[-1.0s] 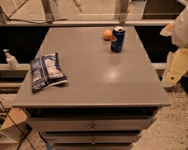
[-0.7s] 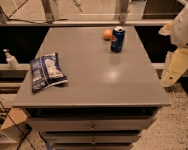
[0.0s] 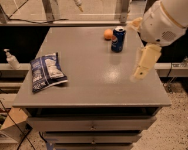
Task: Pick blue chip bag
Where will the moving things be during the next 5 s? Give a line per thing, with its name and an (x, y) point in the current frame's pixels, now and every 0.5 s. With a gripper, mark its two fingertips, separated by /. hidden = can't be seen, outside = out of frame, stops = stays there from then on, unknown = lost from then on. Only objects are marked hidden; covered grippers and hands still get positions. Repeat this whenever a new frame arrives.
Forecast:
blue chip bag: (47, 72) (47, 72) (47, 72) (47, 72) (47, 72) (47, 72) (47, 72) (47, 73) (47, 74) (49, 70) (53, 64)
robot gripper: (134, 80)/(127, 26) (127, 80)/(120, 28) (121, 80)/(114, 29) (94, 82)/(89, 36) (71, 84)/(67, 42) (53, 86)/(49, 47) (42, 89)/(38, 51) (43, 89)/(39, 55) (46, 88)/(43, 58) (48, 79)/(46, 59) (50, 69)/(49, 57)

